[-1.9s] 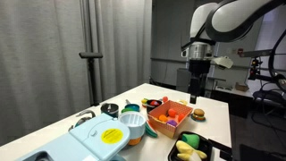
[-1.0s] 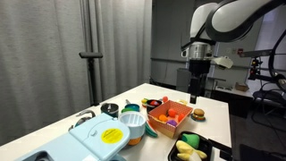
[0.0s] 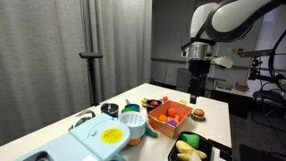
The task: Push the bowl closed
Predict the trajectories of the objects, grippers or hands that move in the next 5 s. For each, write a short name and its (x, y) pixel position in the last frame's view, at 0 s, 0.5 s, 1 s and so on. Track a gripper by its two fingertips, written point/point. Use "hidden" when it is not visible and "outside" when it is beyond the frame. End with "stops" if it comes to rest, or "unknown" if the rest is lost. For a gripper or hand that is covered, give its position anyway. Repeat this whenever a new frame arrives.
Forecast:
light blue slotted bowl: (132, 125) (132, 125) (132, 125) (132, 125) (132, 125) (132, 125) (132, 125) (132, 125) (133, 126) (134, 129) (137, 135)
gripper: (197, 96)/(193, 103) (197, 96)/(193, 103) (197, 96)/(193, 103) (192, 95)/(188, 102) (178, 91)/(173, 98) (165, 92)/(159, 98) (153, 94)/(147, 101) (148, 102)/(142, 109) (142, 114)/(139, 118) (135, 120)/(135, 120) (142, 125)/(142, 125)

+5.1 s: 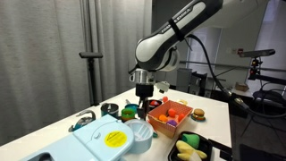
light blue slotted bowl: (138, 136) (128, 141) (118, 147) (125, 144) (132, 140) (135, 139) (135, 139) (129, 142) (119, 147) (112, 152) (113, 152)
light blue toy sink with yellow sticker: (80, 146) (80, 146) (80, 145) (79, 145) (79, 145) (79, 145) (79, 146) (78, 147) (76, 147) (73, 149) (71, 150)
gripper: (143, 125)/(143, 125) (143, 138)/(143, 138) (137, 142)/(137, 142) (136, 139)/(136, 139) (137, 121)/(137, 121) (144, 96)/(144, 96) (145, 97)/(145, 97) (146, 116)/(146, 117) (136, 136)/(135, 136) (128, 143)/(128, 143) (128, 140)/(128, 140)

